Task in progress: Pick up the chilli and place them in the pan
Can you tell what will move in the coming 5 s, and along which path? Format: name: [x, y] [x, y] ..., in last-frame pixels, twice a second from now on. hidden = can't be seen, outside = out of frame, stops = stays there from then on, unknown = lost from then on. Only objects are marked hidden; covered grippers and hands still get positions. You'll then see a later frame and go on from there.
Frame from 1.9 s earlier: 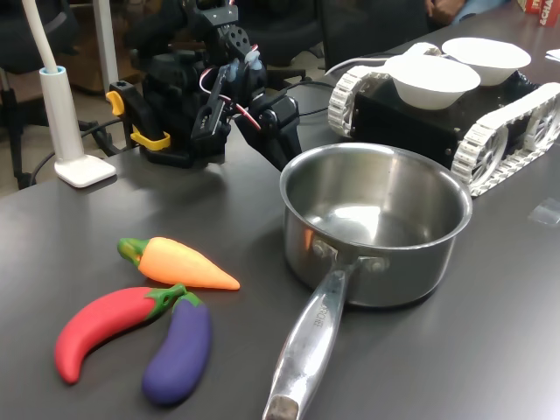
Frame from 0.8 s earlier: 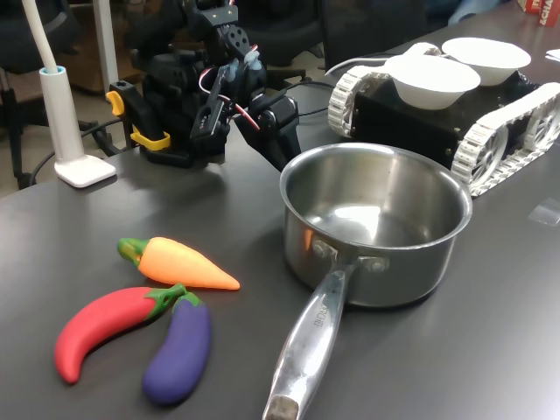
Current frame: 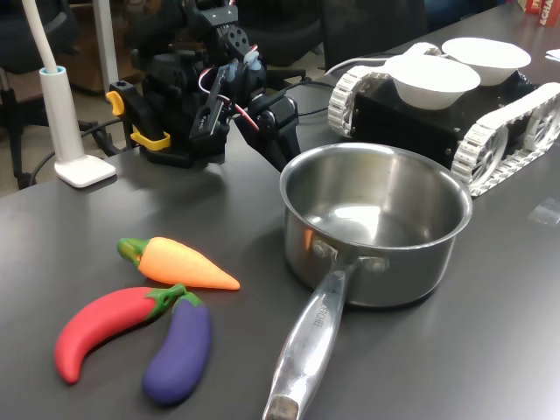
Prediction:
robot's right gripper: [300, 173] [299, 169] [287, 149] [279, 135] [268, 113] [256, 83] [243, 53] [223, 54] [195, 74] [200, 88] [208, 104]

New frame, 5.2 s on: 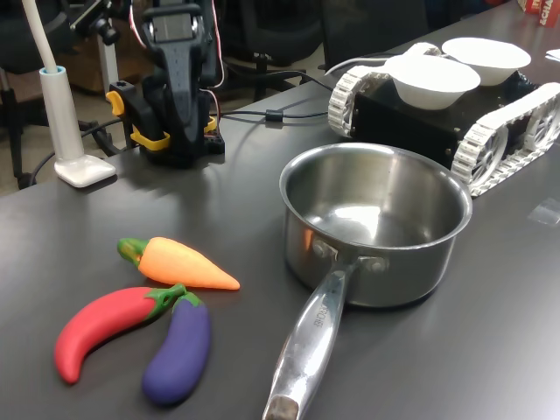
orange toy carrot: [176, 263] [176, 263] [176, 263] [176, 263] [176, 263] [176, 263] [176, 260] [176, 253] [175, 247] [165, 205] [165, 122]
robot's right gripper: [213, 114] [213, 144] [214, 172] [209, 205] [206, 224] [202, 241] [194, 253] [175, 259] [168, 246] [158, 216] [139, 111]

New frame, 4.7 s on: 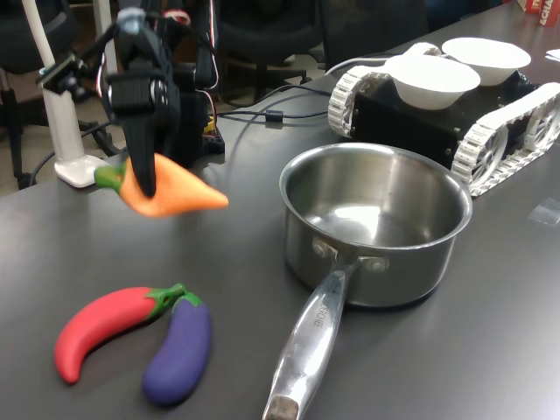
orange toy carrot: [160, 186] [168, 80] hidden hidden [379, 19] [386, 90] [379, 126] [372, 163] [364, 214] [349, 211] [349, 211]
robot's right gripper: [147, 184] [152, 60] outside outside outside [386, 87] [379, 147] [379, 158] [386, 135] [383, 61] outside

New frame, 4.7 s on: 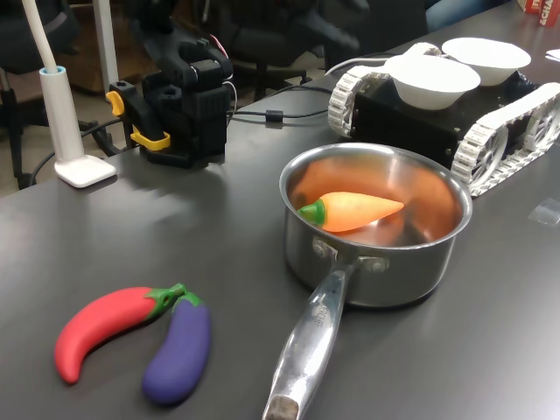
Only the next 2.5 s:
robot's right gripper: [369, 8] outside [312, 40] [300, 141] [295, 171] [297, 171]

